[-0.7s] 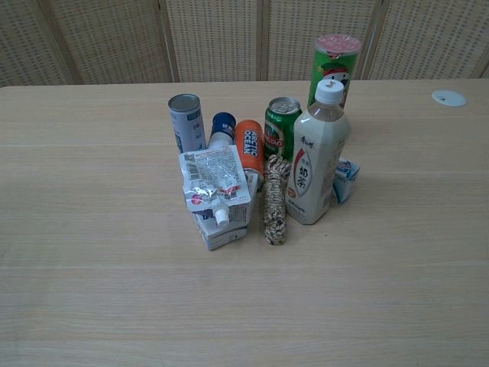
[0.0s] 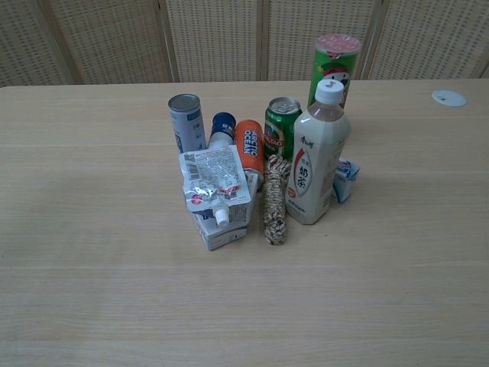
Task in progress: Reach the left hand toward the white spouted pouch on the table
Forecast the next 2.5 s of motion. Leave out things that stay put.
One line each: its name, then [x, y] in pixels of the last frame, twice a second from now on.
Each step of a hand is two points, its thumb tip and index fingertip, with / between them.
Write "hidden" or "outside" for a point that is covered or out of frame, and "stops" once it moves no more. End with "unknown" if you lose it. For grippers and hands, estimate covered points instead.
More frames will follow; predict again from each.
robot hand: outside [54, 206]/[133, 130] [117, 211]/[205, 142] [168, 211]/[249, 150] [194, 215]/[253, 162] [202, 206]/[238, 163]

